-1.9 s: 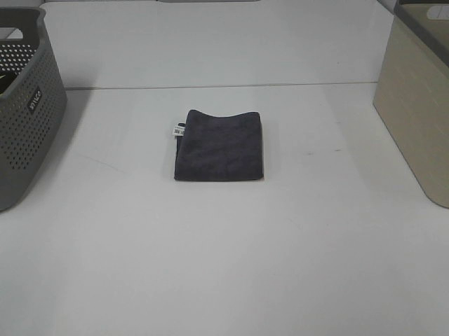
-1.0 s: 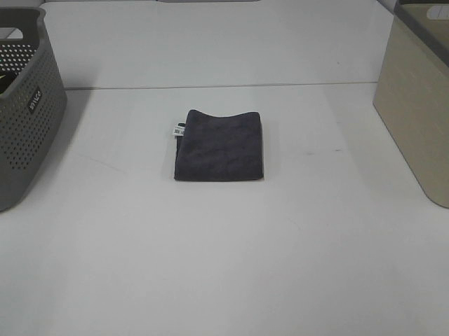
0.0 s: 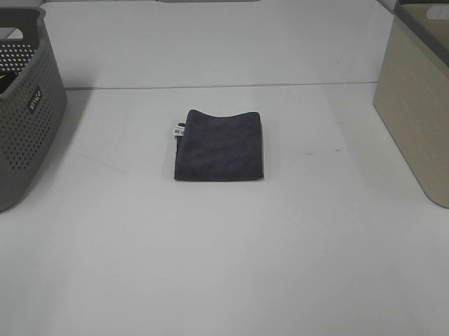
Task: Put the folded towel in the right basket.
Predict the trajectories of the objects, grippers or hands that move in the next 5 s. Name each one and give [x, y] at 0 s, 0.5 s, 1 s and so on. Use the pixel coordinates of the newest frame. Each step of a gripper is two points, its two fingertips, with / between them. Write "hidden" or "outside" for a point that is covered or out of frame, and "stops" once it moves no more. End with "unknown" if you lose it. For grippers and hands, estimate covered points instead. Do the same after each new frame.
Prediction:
folded dark grey towel: [219, 147] [219, 147] [219, 147] [219, 147] [219, 147] [219, 147] [219, 147] [219, 147] [219, 147] [219, 147] [232, 132]
black robot gripper: outside outside outside outside outside outside [354, 32]/[398, 48] [298, 60]/[338, 70] [267, 102]/[304, 115] [250, 127]/[282, 143] [253, 116]/[279, 128]

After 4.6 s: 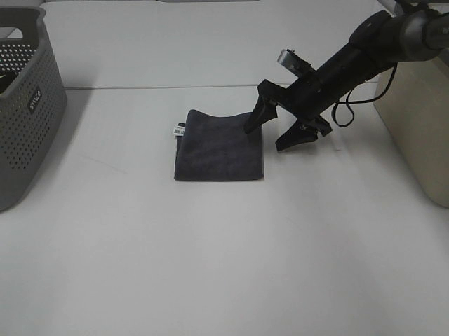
folded dark grey towel: [219, 147] [235, 129] [250, 111] [272, 89] [380, 11] hidden hidden hidden hidden hidden hidden
black robot gripper: [246, 132]/[278, 148] [255, 112]/[280, 123] [263, 93]/[282, 97] [272, 75]/[283, 73] outside outside outside outside [382, 7]/[443, 10] [391, 29]/[446, 28] [440, 103]/[448, 105]

